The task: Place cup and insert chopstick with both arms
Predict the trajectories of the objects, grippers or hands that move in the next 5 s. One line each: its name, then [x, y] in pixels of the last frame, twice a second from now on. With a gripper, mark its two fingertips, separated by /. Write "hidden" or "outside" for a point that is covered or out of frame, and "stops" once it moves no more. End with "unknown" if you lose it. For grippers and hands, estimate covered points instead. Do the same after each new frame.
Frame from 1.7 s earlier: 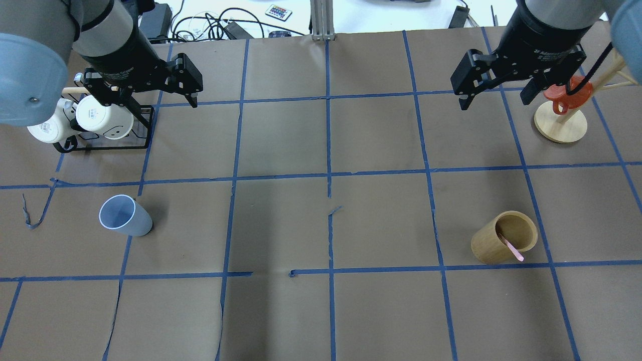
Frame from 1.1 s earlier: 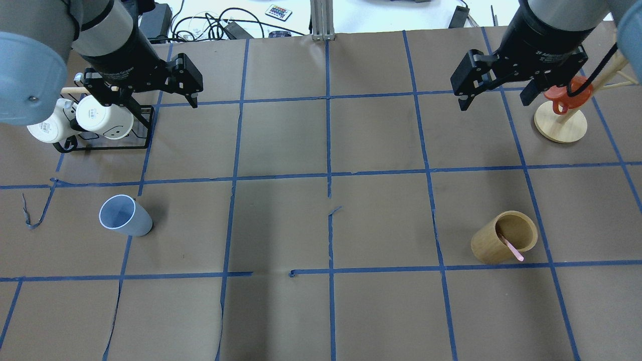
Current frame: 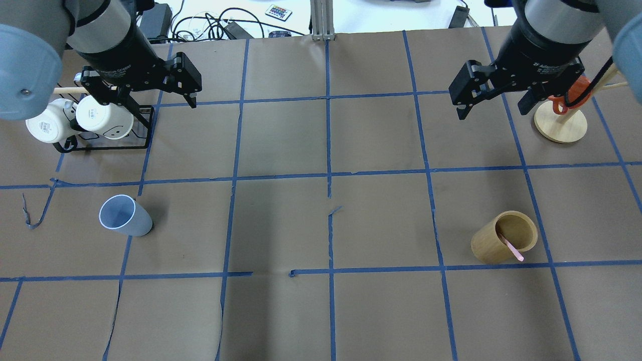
robot's left gripper: [142, 109]/[194, 102] [142, 108]/[194, 101] [143, 109]/[194, 101] [145, 112]/[196, 105] [138, 110]/[191, 102] [122, 110]/[177, 105] [132, 108]/[185, 101] [91, 121]/[141, 117] [50, 171]/[94, 173] [50, 203]/[89, 207] [68, 212]/[104, 210]
robot's right gripper: [463, 114]/[519, 110] [462, 120]/[518, 116] [462, 121]/[518, 117] [462, 121]/[518, 118] [462, 123]/[517, 120] [461, 123]/[517, 120] [462, 125]/[518, 122] [462, 127]/[517, 125] [463, 128]/[519, 126] [493, 143]/[550, 149] [510, 185]/[565, 199]

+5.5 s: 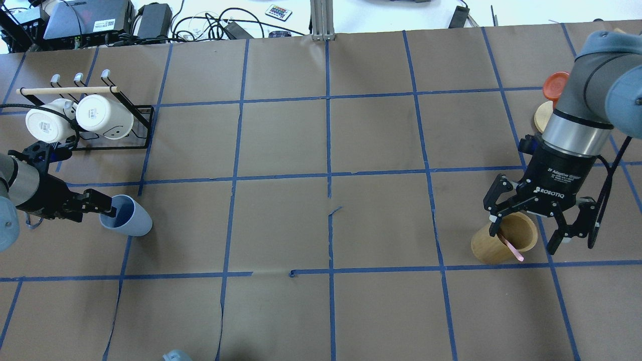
light blue cup: [125, 216] [148, 203] [170, 190] [218, 173] [275, 137] [310, 113] [320, 117] stops
pink chopstick: [507, 244] [507, 244] [507, 244] [506, 244] [506, 243] [506, 240] [505, 234] [505, 226] [508, 200] [484, 160] [418, 104]
robot's left gripper: [81, 216]/[114, 210] [103, 219]/[110, 218] [125, 201]/[127, 200] [201, 178]/[203, 177] [261, 141]/[263, 140] [297, 117]/[299, 116] [308, 124]/[310, 123] [307, 126]/[316, 121] [271, 104]/[304, 89] [179, 81]/[221, 73] [132, 100]/[181, 95]
robot's right gripper: [494, 233]/[547, 249] [493, 246]/[540, 263] [500, 252]/[528, 262] [503, 254]/[524, 261] [510, 254]/[516, 256] [513, 246]/[518, 247] [513, 232]/[518, 234] [508, 222]/[514, 224] [515, 203]/[520, 206] [484, 158]/[488, 162] [416, 86]/[418, 90]

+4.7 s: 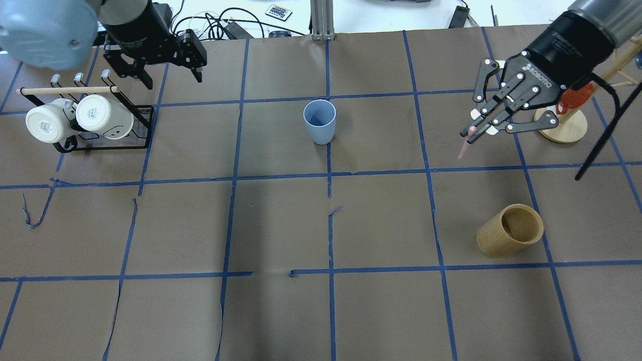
pink chopstick: [466, 143] [392, 82] [352, 52] [333, 52] [322, 70] [321, 85] [320, 109] [318, 124] stops
robot's left gripper: [155, 84]/[200, 77] [128, 102]/[178, 98] [126, 100]/[176, 96] [126, 96]/[176, 93] [124, 93]/[175, 89] [123, 92]/[174, 89] [122, 95]/[173, 92] [116, 98]/[167, 93] stops
robot's right gripper: [461, 135]/[465, 139] [384, 64]/[386, 69] [340, 27]/[340, 32] [329, 26]/[329, 30] [317, 49]/[317, 53] [315, 60]/[315, 63] [316, 52]/[319, 71] [330, 46]/[339, 83] [357, 50]/[375, 90] [403, 87]/[445, 114] [453, 107]/[506, 109]

